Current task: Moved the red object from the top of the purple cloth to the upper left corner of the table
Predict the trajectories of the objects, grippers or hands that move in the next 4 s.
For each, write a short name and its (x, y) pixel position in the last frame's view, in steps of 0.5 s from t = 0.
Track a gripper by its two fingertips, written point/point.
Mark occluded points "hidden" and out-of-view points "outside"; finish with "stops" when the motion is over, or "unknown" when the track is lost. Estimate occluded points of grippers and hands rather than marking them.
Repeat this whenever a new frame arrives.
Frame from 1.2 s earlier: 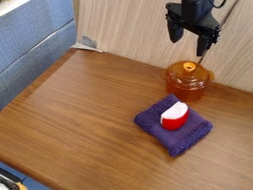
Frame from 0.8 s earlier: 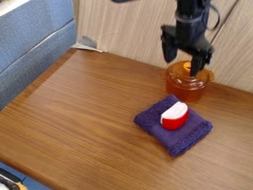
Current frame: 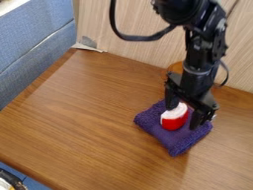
red and white toy apple slice: (175, 116) (173, 116) (171, 114) (166, 109) (140, 84) (115, 62) (102, 65) (98, 65) (100, 65)
black robot gripper: (170, 109)/(192, 129) (163, 113)/(184, 131) (160, 115)/(176, 128) (157, 109)/(173, 122) (131, 86)/(149, 95) (106, 66)/(124, 71) (94, 69)/(111, 72) (88, 70)/(108, 72) (87, 67)/(109, 72)

